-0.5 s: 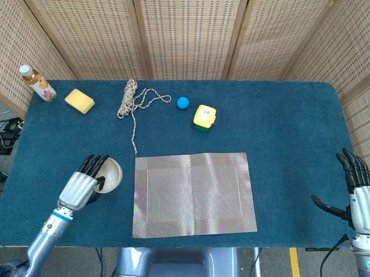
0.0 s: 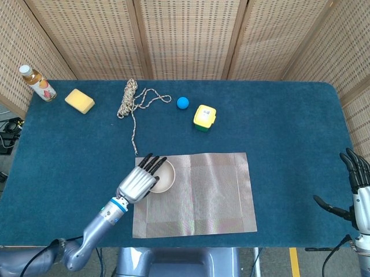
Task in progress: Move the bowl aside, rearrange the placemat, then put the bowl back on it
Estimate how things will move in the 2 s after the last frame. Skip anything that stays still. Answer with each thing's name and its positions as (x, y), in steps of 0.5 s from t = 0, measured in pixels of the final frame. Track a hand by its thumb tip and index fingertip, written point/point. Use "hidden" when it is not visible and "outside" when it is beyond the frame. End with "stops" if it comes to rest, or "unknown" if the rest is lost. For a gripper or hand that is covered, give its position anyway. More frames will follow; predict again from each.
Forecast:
beige bowl: (159, 176) (180, 185) (178, 188) stops
left robot hand: (157, 181)/(166, 158) (179, 189)/(187, 168) (162, 201)/(183, 173) (120, 186)/(130, 151) (55, 190)/(45, 152)
right robot hand: (314, 196)/(341, 154) (314, 196)/(341, 154) (312, 197)/(337, 155) (306, 199)/(325, 156) (305, 199)/(321, 156)

